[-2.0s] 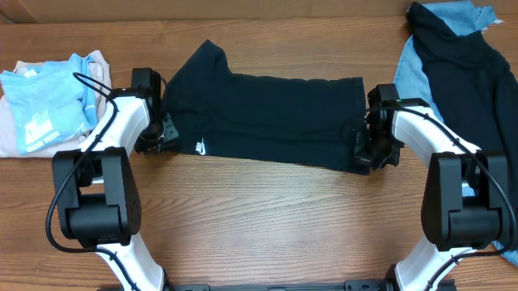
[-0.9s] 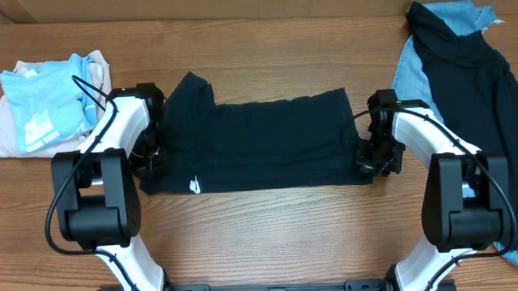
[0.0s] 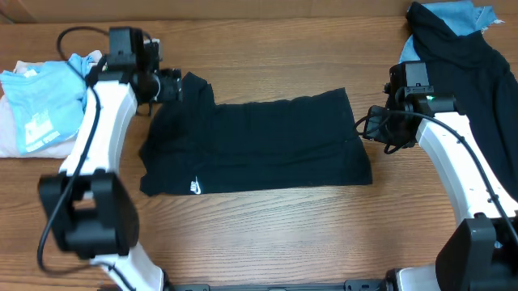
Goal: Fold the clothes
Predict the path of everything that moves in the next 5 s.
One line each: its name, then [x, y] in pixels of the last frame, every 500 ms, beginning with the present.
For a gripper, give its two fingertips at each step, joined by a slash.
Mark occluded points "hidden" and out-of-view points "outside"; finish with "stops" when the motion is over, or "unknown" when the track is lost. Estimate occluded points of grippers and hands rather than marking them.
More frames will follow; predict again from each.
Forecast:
black t-shirt: [252, 143] [252, 143] [252, 143] [252, 143] [252, 143] [252, 143] [252, 143] [252, 143] [255, 144] [257, 150] [257, 155]
robot's left gripper: [155, 91]/[183, 87] [165, 85]/[189, 82] [177, 95]/[184, 94] [180, 99]/[180, 99] [176, 103]/[176, 103] [176, 104]/[176, 104] [176, 105]/[176, 105] [176, 105]/[176, 105] [167, 97]/[168, 97] [166, 111]/[166, 111] [163, 134]/[163, 134]
robot's right gripper: [367, 131]/[385, 136] [366, 132]/[384, 136] [365, 132]/[384, 136] [361, 116]/[380, 119] [345, 95]/[363, 95] [336, 94]/[355, 94] [335, 90]/[351, 89] [337, 91]/[338, 91] [350, 86]/[350, 86] [359, 108]/[359, 108] [366, 130]/[367, 130]

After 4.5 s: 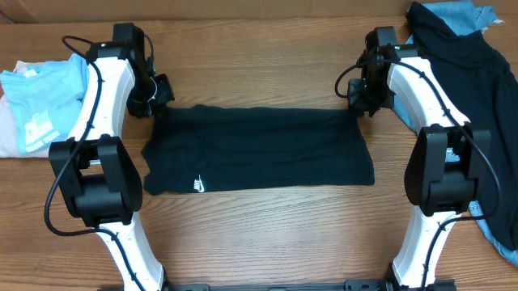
black t-shirt: [257, 150] [257, 155] [258, 160] stops
robot's left gripper: [166, 111]/[166, 111] [163, 134]/[163, 134] [162, 146]/[162, 146] [165, 158]/[166, 158] [169, 164]/[169, 164] [169, 164]/[169, 163] [169, 163]/[169, 163] [174, 151]/[182, 149] [179, 143]/[195, 139] [174, 141]/[185, 138] [175, 149]/[186, 146]
robot's right gripper: [359, 108]/[359, 108] [366, 130]/[367, 130] [368, 141]/[372, 141] [362, 142]/[371, 143] [359, 149]/[366, 150] [361, 151]/[361, 151] [365, 126]/[365, 126] stops

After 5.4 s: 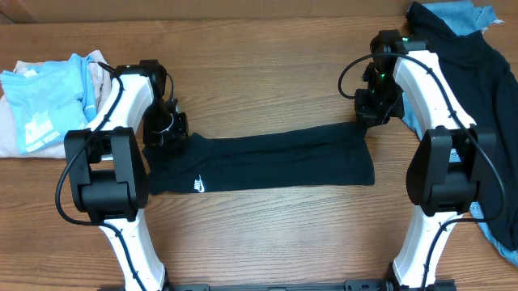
black t-shirt: [261, 160] [261, 155] [261, 149] [262, 144] [262, 148] [262, 158] stops
robot's left gripper: [181, 151]/[181, 150] [177, 135]/[177, 135] [170, 110]/[170, 110] [169, 102]/[170, 102] [171, 122]/[171, 122] [181, 145]/[182, 145] [182, 155]/[183, 155] [177, 162]/[187, 160] [178, 165]/[184, 164] [176, 117]/[179, 116] [189, 162]/[191, 161]
robot's right gripper: [367, 126]/[368, 126] [367, 123]/[367, 123] [364, 109]/[364, 109] [372, 100]/[372, 100] [376, 115]/[376, 115] [378, 133]/[378, 133] [378, 151]/[378, 152] [373, 154]/[388, 155] [376, 150]/[395, 152] stops

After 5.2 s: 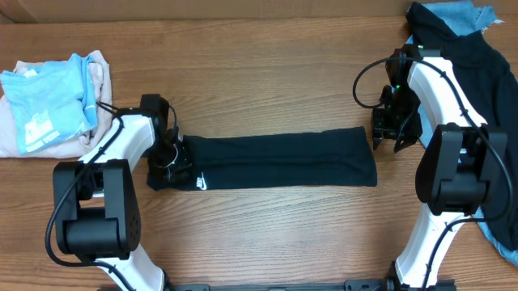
black t-shirt: [261, 161] [261, 161] [261, 161] [259, 161] [291, 150] [272, 154] [264, 156] stops
robot's left gripper: [187, 178]/[190, 177] [181, 159]/[186, 157] [174, 155]/[184, 152] [173, 153]/[181, 150] [161, 154]/[170, 151] [159, 155]/[169, 151] [159, 156]/[169, 152] [159, 157]/[169, 153] [157, 159]/[172, 153] [156, 160]/[172, 154] [163, 156]/[187, 146]
robot's right gripper: [376, 149]/[395, 151] [371, 145]/[395, 149] [355, 158]/[376, 163] [350, 165]/[351, 165] [388, 129]/[388, 129] [334, 128]/[334, 128] [301, 139]/[301, 139] [295, 147]/[297, 147] [288, 148]/[295, 146] [271, 160]/[278, 157] [314, 119]/[325, 117]

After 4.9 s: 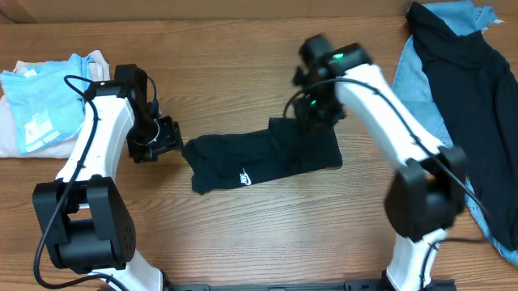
black t-shirt: [265, 154] [265, 154] [266, 154] [268, 154] [220, 155] [206, 153] [204, 151] [203, 150] [203, 150] [203, 150] [202, 155]
robot's left gripper: [159, 158]/[183, 149] [184, 163]/[208, 154] [199, 168]/[221, 158] [211, 164]/[212, 164] [164, 163]/[164, 163] [139, 128]/[139, 128] [200, 137]/[203, 137] [207, 145]/[214, 146] [213, 137]/[220, 137] [164, 121]/[185, 118] [160, 109]/[184, 107]
robot's right gripper: [304, 128]/[314, 125] [332, 114]/[343, 113] [332, 115]/[344, 114] [333, 116]/[344, 115] [336, 117]/[348, 116] [336, 117]/[348, 116] [336, 118]/[348, 117] [336, 118]/[348, 117] [334, 118]/[346, 117] [320, 122]/[332, 121] [251, 145]/[259, 142]

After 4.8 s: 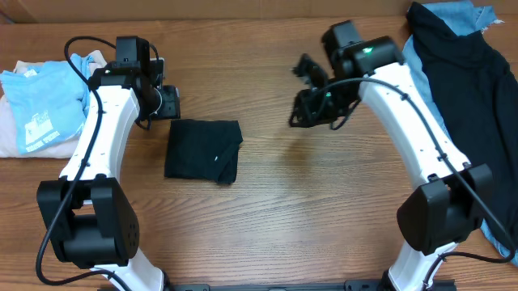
black t-shirt: [203, 150] [201, 159] [198, 168] [212, 171] [231, 167] [235, 166] [235, 167] [226, 164] [152, 127] [101, 105] [76, 100]
robot's left gripper: [156, 110]/[178, 108] [166, 123]/[188, 120] [165, 161]/[179, 159] [161, 178]/[164, 178] [174, 149]/[183, 147] [196, 121]/[218, 119] [217, 137]/[235, 135] [223, 142]/[223, 142] [138, 96]/[138, 96] [99, 77]/[99, 77] [60, 76]/[61, 76]
robot's right gripper: [287, 126]/[296, 124] [221, 169]/[230, 162] [220, 188]/[231, 181] [241, 164]/[254, 159] [257, 148]/[278, 141] [265, 128]/[288, 118] [269, 129]/[292, 119] [274, 130]/[298, 120] [290, 126]/[315, 118] [293, 130]/[318, 122] [296, 131]/[320, 123]

